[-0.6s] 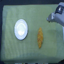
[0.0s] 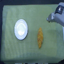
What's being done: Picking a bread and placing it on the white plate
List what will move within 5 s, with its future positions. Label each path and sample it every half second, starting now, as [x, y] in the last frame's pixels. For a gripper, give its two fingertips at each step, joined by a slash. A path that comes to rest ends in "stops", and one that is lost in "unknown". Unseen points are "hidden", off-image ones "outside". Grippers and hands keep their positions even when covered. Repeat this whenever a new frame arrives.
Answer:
golden bread loaf: [40, 38] [40, 38] [40, 38] [40, 38] [40, 38] [40, 38] [41, 38] [41, 38] [41, 38] [41, 37] [41, 36]
grey robot gripper: [49, 22]/[58, 23] [46, 25]/[54, 26] [42, 28]/[50, 29] [40, 30]/[47, 31] [38, 32]/[45, 33] [38, 33]/[45, 34] [38, 34]/[45, 34] [39, 34]/[44, 34] [39, 33]/[44, 34] [39, 32]/[44, 33] [39, 31]/[43, 31]

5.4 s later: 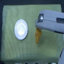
golden bread loaf: [38, 33] [29, 28] [21, 28] [20, 27] [20, 27] [20, 26] [21, 27] stops
grey robot gripper: [37, 27]/[41, 28] [28, 22]/[32, 23] [20, 21]/[24, 22] [18, 21]/[22, 21] [18, 21]/[22, 21] [18, 21]/[23, 21] [17, 22]/[24, 23] [17, 21]/[25, 22] [19, 20]/[27, 20] [24, 19]/[33, 20] [34, 20]/[43, 21]

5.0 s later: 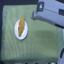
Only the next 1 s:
grey robot gripper: [34, 20]/[43, 21] [39, 21]/[48, 22] [44, 21]/[52, 22]

